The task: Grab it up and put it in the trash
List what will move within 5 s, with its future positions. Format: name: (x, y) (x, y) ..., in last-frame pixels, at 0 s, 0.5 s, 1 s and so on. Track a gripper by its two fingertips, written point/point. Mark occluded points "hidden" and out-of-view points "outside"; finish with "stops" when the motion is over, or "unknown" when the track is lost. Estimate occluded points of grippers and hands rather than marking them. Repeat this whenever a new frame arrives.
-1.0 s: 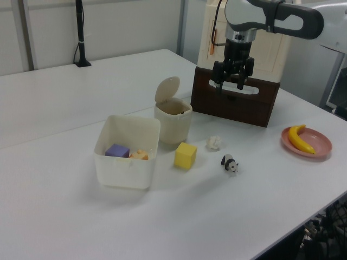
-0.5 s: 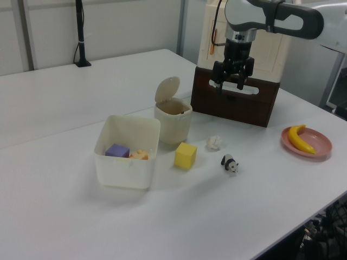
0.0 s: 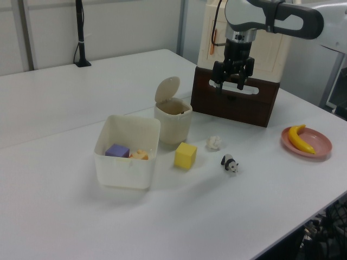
crumpled white paper ball: (214, 142) (214, 142) (214, 142) (214, 142) (214, 142) (214, 142) (214, 142) (213, 139) (207, 120) (193, 96) (171, 96)
gripper: (239, 89)/(219, 93) (239, 91)/(218, 96) (239, 103)/(220, 108) (243, 123)/(228, 130) (241, 124)/(226, 132) (232, 115)/(219, 123) (225, 129)/(214, 138) (217, 141)/(208, 149) (209, 121)/(208, 122) (196, 94)/(194, 95) (175, 97)/(162, 99)

